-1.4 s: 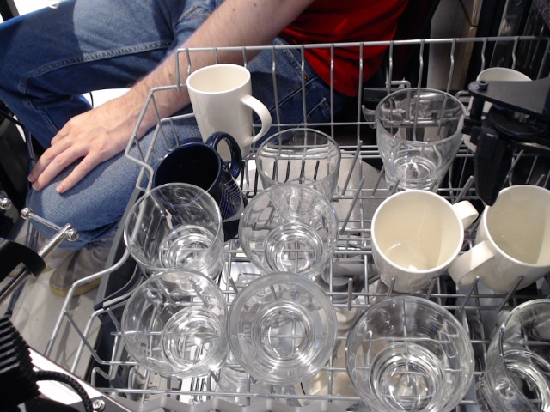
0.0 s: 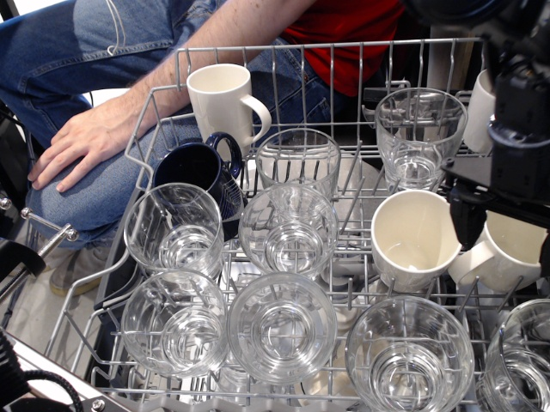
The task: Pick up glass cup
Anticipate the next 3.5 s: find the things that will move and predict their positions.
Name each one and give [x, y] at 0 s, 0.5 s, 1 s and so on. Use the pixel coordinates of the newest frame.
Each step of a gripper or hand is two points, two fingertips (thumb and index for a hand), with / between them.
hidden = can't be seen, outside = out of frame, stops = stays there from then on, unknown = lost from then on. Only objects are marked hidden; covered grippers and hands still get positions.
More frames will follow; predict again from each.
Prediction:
black robot gripper: [467, 250]/[548, 282] [464, 254]/[538, 282] [467, 276]/[540, 306] [459, 308]/[534, 341] [469, 336]/[536, 366] [480, 353]/[533, 373] [488, 358]/[530, 370] [495, 345]/[534, 351]
human hand on the right: outside outside [105, 0]/[93, 0] [106, 0]/[95, 0] [112, 1]/[102, 6] [113, 5]/[103, 10] outside outside

